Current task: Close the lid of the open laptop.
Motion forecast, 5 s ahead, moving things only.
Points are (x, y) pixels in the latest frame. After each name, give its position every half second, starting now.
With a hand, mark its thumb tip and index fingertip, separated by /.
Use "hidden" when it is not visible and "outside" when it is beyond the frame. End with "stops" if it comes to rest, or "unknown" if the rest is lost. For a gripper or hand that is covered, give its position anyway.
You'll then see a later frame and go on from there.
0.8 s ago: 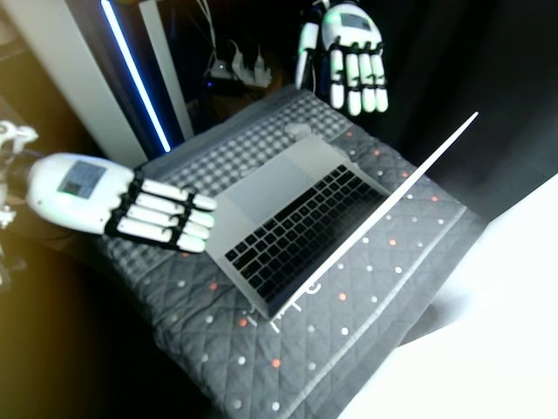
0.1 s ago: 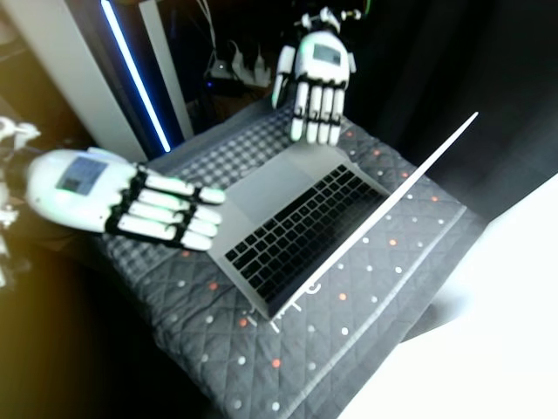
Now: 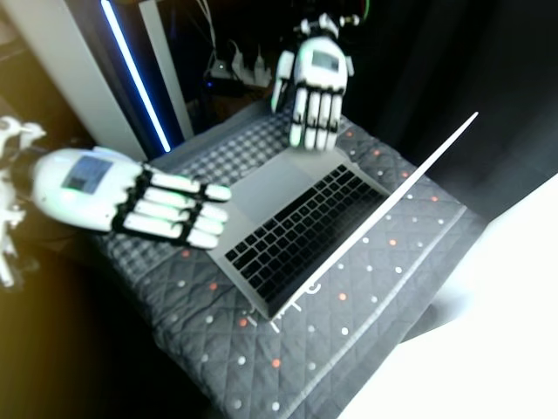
silver laptop: (298, 222) (298, 222) (298, 222) (298, 222) (298, 222) (302, 214) (295, 201) (288, 200) (287, 208) (285, 215) (285, 215)
left white robot hand: (158, 174)/(230, 194) (175, 149)/(255, 160) (212, 130)/(304, 127) (270, 108)/(389, 84) (298, 145)/(424, 145) (276, 156)/(372, 181) (245, 131)/(311, 153) (227, 138)/(278, 155) (214, 160)/(255, 176) (202, 174)/(239, 187) (195, 156)/(254, 160)
right white robot hand: (274, 111)/(294, 146) (272, 118)/(294, 154) (271, 120)/(294, 158) (271, 121)/(294, 159) (270, 122)/(294, 158) (270, 122)/(295, 156) (271, 120)/(296, 153) (280, 108)/(302, 133) (296, 91)/(312, 102) (310, 78)/(323, 79) (320, 77)/(340, 84)

